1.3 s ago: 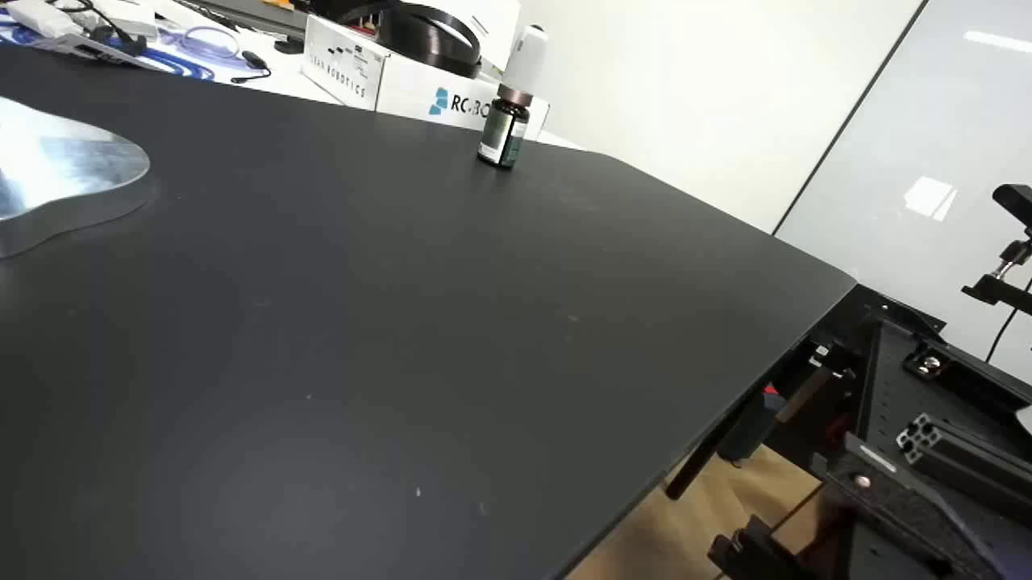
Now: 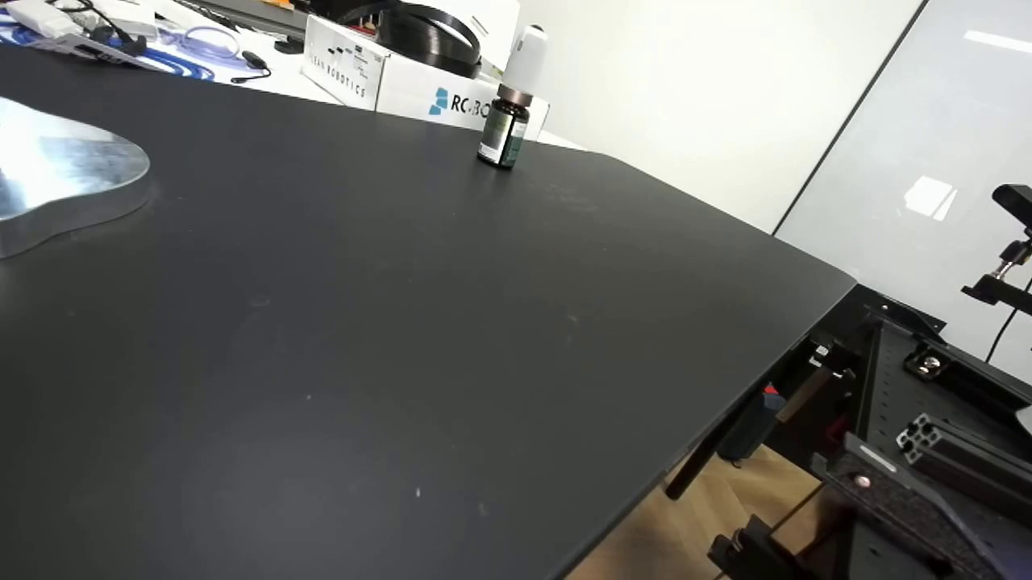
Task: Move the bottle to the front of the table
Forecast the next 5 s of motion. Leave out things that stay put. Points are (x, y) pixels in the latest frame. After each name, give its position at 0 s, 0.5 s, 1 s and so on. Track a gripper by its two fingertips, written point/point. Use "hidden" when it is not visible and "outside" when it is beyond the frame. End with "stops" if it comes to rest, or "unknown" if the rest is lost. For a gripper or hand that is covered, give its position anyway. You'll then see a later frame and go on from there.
dark green bottle with bronze cap: (505, 129) (505, 129) (505, 129) (505, 129) (505, 129) (503, 121) (517, 49) (582, 16) (680, 51) (729, 173) (720, 233)
gripper: outside outside (520, 28)/(488, 19) (525, 64)/(494, 57) (531, 92)/(501, 87) (522, 98)/(503, 94) (534, 21)/(515, 11) outside (697, 13)/(706, 0) (746, 135)/(771, 139) (733, 186)/(752, 199)

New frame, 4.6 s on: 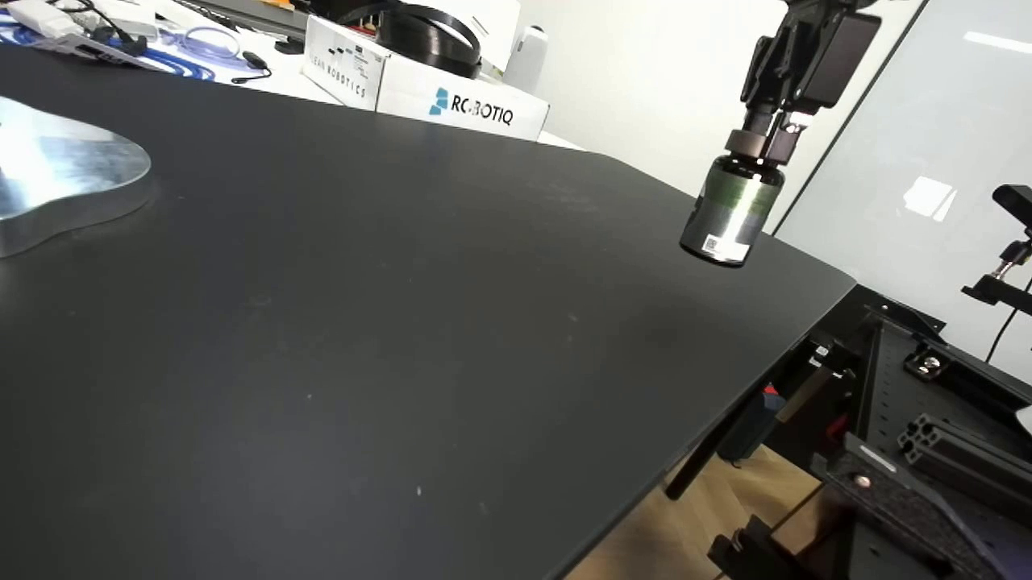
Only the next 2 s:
dark green bottle with bronze cap: (737, 200) (717, 239) (706, 251) stops
gripper: (745, 151)/(770, 158) (729, 191)/(747, 205) (721, 203)/(736, 219) (738, 126)/(757, 131) unknown

